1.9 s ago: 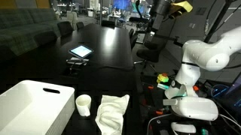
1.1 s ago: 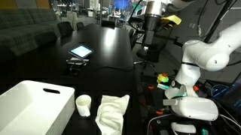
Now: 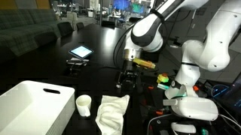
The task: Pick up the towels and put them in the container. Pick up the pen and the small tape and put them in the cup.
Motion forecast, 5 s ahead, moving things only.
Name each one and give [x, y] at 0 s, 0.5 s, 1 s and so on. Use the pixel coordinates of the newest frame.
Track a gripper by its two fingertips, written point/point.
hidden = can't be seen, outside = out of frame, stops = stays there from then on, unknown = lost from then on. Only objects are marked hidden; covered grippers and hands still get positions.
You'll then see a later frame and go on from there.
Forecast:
white towel: [112, 116] [112, 116] [112, 116] [112, 116] [112, 116] [111, 115] [111, 115] [111, 115] [111, 113] [112, 106] [110, 86]
gripper: [130, 91]/[120, 92] [127, 100]/[114, 102] [130, 105]/[116, 105] [128, 104]/[115, 102] [127, 103]/[114, 101] [126, 104]/[114, 103] [124, 101]/[112, 100] [119, 101]/[112, 100] [115, 100]/[114, 100] [115, 85]/[114, 84] [113, 64]/[111, 64]

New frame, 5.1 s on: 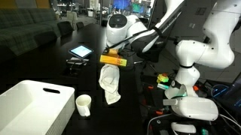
white towel: [110, 82] [110, 59] [104, 51] [94, 47] [75, 45] [57, 43] [38, 48] [27, 61] [33, 99] [38, 116] [38, 116]
gripper: [112, 62]/[111, 61] [113, 38]/[111, 37] [109, 24]/[107, 24] [98, 19]/[97, 19] [79, 12]/[77, 12] [49, 6]/[47, 6] [24, 10]/[21, 11] [7, 20]/[3, 21] [8, 26]/outside [31, 42]/[12, 54] [67, 68]/[60, 81]

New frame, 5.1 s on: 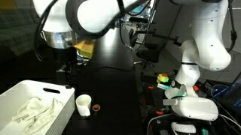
gripper: [75, 74]/[69, 87] [99, 91]/[98, 103] [105, 96]/[105, 107] [100, 100]/[100, 111] [99, 104]/[99, 115] [97, 102]/[97, 112] [95, 101]/[96, 112] [93, 102]/[94, 113] [94, 104]/[94, 115] [95, 104]/[96, 114] [97, 104]/[98, 110]

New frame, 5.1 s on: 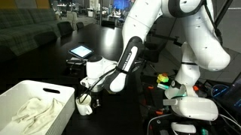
small orange tape roll: [96, 105] [100, 101] [100, 89] [94, 83] [85, 86] [82, 93] [82, 95] [80, 95] [80, 94] hidden hidden
gripper: [97, 104]/[98, 110] [100, 101]/[101, 106] [101, 87]/[102, 93] [95, 81]/[96, 87] [85, 83]/[86, 90] [83, 90]/[83, 97] [83, 92]/[83, 99] [82, 91]/[82, 98] [82, 91]/[82, 97] [82, 88]/[81, 98] [81, 86]/[79, 98]

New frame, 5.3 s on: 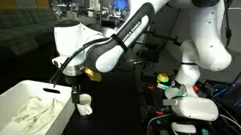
gripper: [78, 89]/[77, 102] [76, 98]/[79, 116] [75, 114]/outside outside outside outside outside outside outside outside outside

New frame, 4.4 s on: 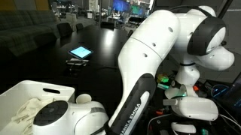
yellow towel: hidden hidden [84, 126] [88, 110] [88, 90] [72, 74] [40, 61] [25, 67] [17, 74] [20, 95] [26, 122]
gripper: outside outside [82, 117]/[80, 118] [88, 87]/[86, 87] [87, 70]/[84, 70] [72, 48]/[69, 49] [36, 36]/[31, 36] [9, 43]/[3, 44] [2, 49]/outside [4, 59]/outside [14, 60]/outside

